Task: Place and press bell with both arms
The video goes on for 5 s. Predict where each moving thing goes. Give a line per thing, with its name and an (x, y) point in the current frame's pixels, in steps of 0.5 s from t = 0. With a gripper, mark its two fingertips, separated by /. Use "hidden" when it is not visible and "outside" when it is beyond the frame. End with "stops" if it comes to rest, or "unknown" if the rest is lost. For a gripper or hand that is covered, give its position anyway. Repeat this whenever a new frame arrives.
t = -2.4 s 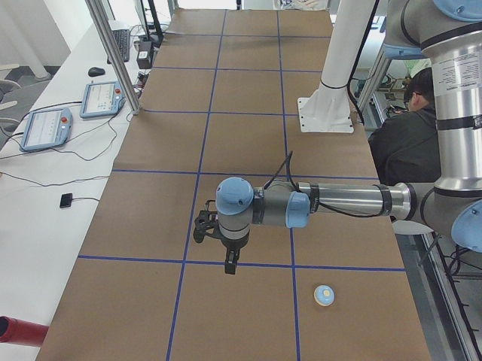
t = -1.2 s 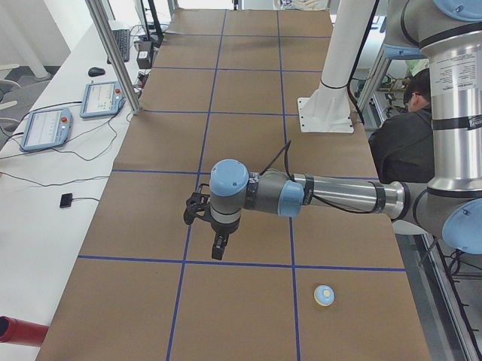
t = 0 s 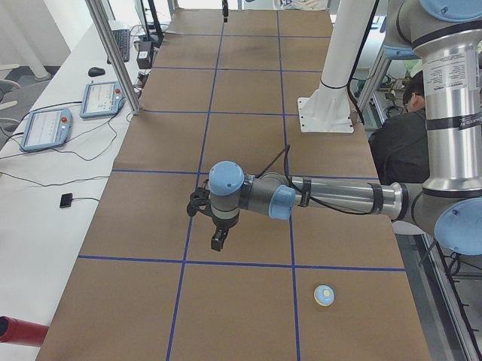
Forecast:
robot's left gripper: (220, 247)/(230, 223) (250, 261)/(259, 237) (284, 284)/(290, 260) (304, 307)/(310, 282) (315, 305)/(319, 280) (320, 304)/(323, 278) (324, 307)/(327, 281) (324, 308)/(327, 283) (323, 308)/(326, 283) (322, 308)/(325, 284) (323, 305)/(325, 288)

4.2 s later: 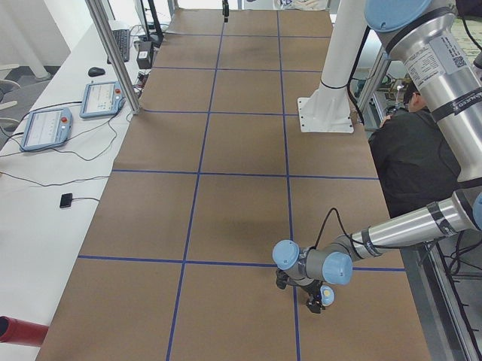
small blue bell: (324, 296) (324, 296) (325, 296) (310, 272) (293, 245) (275, 215) (251, 167) (227, 120) (224, 107) (224, 109) (224, 111)
robot's left gripper: (323, 308)/(326, 283) (322, 308)/(325, 284) (323, 305)/(325, 288) (323, 299)/(326, 282) (306, 263)/(310, 247) (266, 222)/(270, 207) (232, 176)/(235, 163) (225, 129)/(227, 120) (224, 113)/(224, 106) (226, 113)/(226, 107) (226, 111)/(226, 101)
robot's right gripper: (226, 24)/(224, 18) (226, 24)/(224, 18) (226, 24)/(224, 18) (225, 24)/(224, 18) (225, 24)/(224, 18) (225, 24)/(223, 18) (225, 24)/(223, 18) (223, 26)/(219, 20) (223, 28)/(219, 22) (222, 28)/(219, 23) (219, 30)/(215, 24)

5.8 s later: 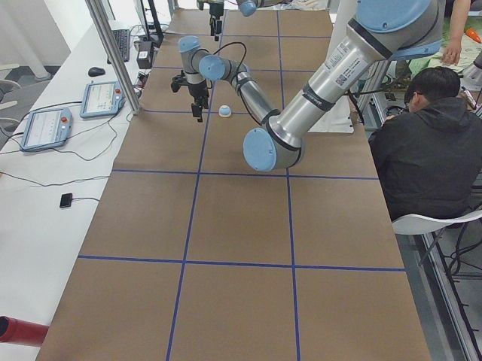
robot's left gripper: (202, 122)/(207, 111) (194, 158)/(205, 145) (198, 203)/(211, 186) (219, 255)/(232, 231) (248, 286)/(257, 256) stops
robot's right gripper: (216, 42)/(212, 37) (217, 55)/(214, 50) (220, 72)/(218, 64) (222, 92)/(220, 83) (224, 102)/(223, 97) (222, 102)/(222, 102) (220, 104)/(220, 104) (221, 106)/(221, 106) (223, 108)/(223, 108) (224, 109)/(224, 109) (222, 105)/(222, 105)

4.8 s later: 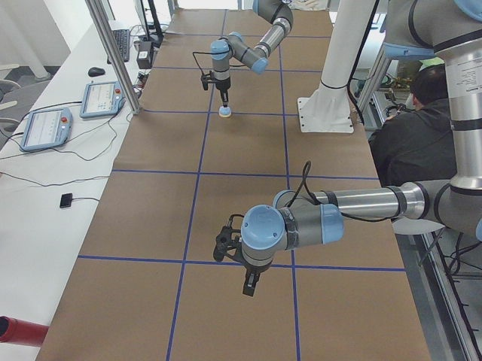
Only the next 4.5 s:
robot's left gripper: (250, 287)/(259, 257) (248, 285)/(256, 255) (239, 277)/(244, 248) (232, 254)/(238, 227) (231, 249)/(237, 224) stops
robot's right gripper: (224, 108)/(224, 108) (213, 93)/(213, 93) (201, 70)/(201, 65) (200, 48)/(198, 41) (211, 27)/(208, 21) (227, 12)/(223, 7) (236, 8)/(234, 2) stops

